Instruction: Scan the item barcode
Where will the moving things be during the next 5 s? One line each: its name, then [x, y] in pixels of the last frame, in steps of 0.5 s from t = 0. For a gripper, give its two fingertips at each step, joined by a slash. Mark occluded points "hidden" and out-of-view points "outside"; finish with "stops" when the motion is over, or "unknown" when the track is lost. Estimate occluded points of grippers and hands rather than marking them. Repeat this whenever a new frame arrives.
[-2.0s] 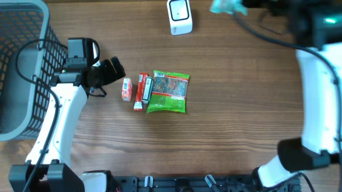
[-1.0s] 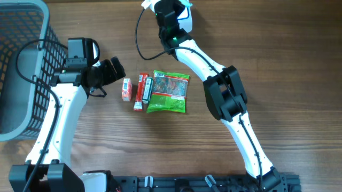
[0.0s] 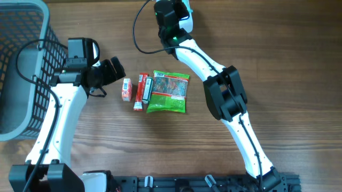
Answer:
light teal packet: [181, 3] [185, 2] hidden [261, 78] [264, 79] stops
robot's right gripper: outside outside [242, 19]/[243, 19] [257, 73]/[259, 73] [252, 72]/[274, 70] [265, 71]/[267, 71] [253, 78]/[269, 79] [235, 53]/[247, 56] [166, 92]/[169, 91] [149, 97]/[149, 97] [156, 102]/[156, 102]

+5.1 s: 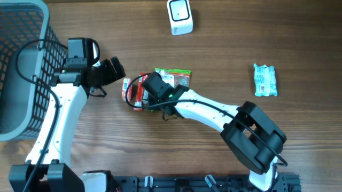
green snack bag: [170, 90] [175, 85] [182, 80] [184, 79] [186, 78] [187, 76] [188, 73] [190, 72] [191, 71] [193, 75] [198, 82]
robot's right gripper: [157, 101]/[158, 101] [189, 98]/[190, 98] [188, 75]/[195, 76] [162, 93]/[162, 93] [150, 93]/[150, 93] [155, 79]/[160, 79] [181, 91]/[182, 91] [183, 89]/[188, 90] [163, 66]/[175, 65] [171, 77]/[184, 73] [185, 99]/[201, 89]

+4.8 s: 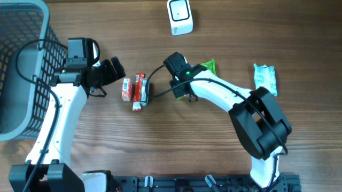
green snack bag: [196, 79] [202, 87] [204, 87] [204, 87] [205, 87] [207, 87] [206, 90] [204, 92] [203, 92] [206, 90] [212, 88]
robot's left gripper: [98, 80]/[122, 69] [98, 80]/[122, 69] [98, 80]/[122, 69] [109, 74]/[131, 64] [179, 80]/[179, 80] [188, 95]/[188, 95] [186, 95]/[187, 94] [185, 93]/[185, 93] [185, 93]/[185, 93] [184, 95]/[184, 95] [192, 95]/[192, 95]
robot's right gripper: [179, 88]/[193, 82] [187, 105]/[204, 93] [202, 83]/[225, 75] [209, 84]/[227, 79] [218, 79]/[234, 77] [219, 80]/[230, 79] [207, 91]/[216, 91] [198, 94]/[206, 95] [203, 100]/[206, 101] [215, 92]/[216, 92] [216, 93]/[217, 94]

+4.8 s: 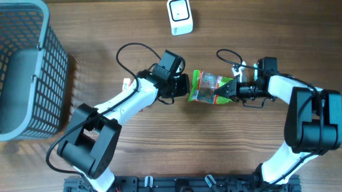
green snack bag: [212, 87] [213, 88] [214, 88] [213, 82] [226, 66] [221, 60] [215, 26] [175, 0] hidden hidden [172, 0]
robot's left gripper: [188, 89]/[189, 89] [196, 103]/[196, 103] [186, 105]/[186, 105] [125, 63]/[125, 63] [94, 66]/[118, 54] stops
robot's right gripper: [216, 92]/[216, 93] [217, 94]/[218, 94] [217, 94]/[219, 94] [217, 86]/[217, 86] [230, 72]/[230, 72] [224, 64]/[225, 64] [231, 29]/[231, 28] [190, 3]/[191, 2] outside [177, 1]/outside [178, 5]/[178, 5]

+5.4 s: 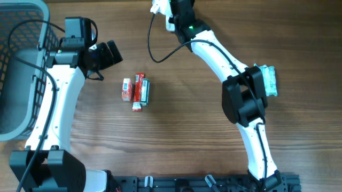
light teal packet: [265, 81] hidden [265, 81] [265, 81] [270, 81] [291, 81] [296, 81] stops
green snack bag: hidden hidden [243, 74] [239, 77] [243, 78] [260, 81] [266, 78] stops
robot's left gripper: [92, 66]/[117, 54] [92, 66]/[117, 54] [92, 66]/[117, 54] [92, 66]/[117, 54] [92, 66]/[117, 54] [92, 66]/[117, 54] [92, 66]/[117, 54] [92, 66]/[117, 54] [85, 65]/[111, 53] [76, 65]/[102, 53] [75, 65]/[102, 53]
robot's right gripper: outside outside [244, 70]/[244, 70] [233, 61]/[254, 56] [220, 67]/[220, 67] [252, 96]/[252, 96] [193, 87]/[198, 88] [152, 94]/[166, 95] [137, 99]/[152, 97] [138, 95]/[149, 93] [143, 97]/[152, 95]

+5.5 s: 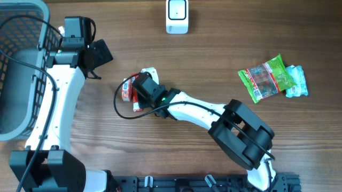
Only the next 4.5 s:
robot's right gripper: [141, 93]/[148, 92] [141, 94]/[148, 92] [143, 95]/[149, 93] [153, 84]/[159, 81] [188, 83]/[194, 82] [186, 90]/[198, 87] [188, 84]/[199, 84] [187, 89]/[197, 89] [188, 91]/[197, 91] [183, 90]/[192, 90]

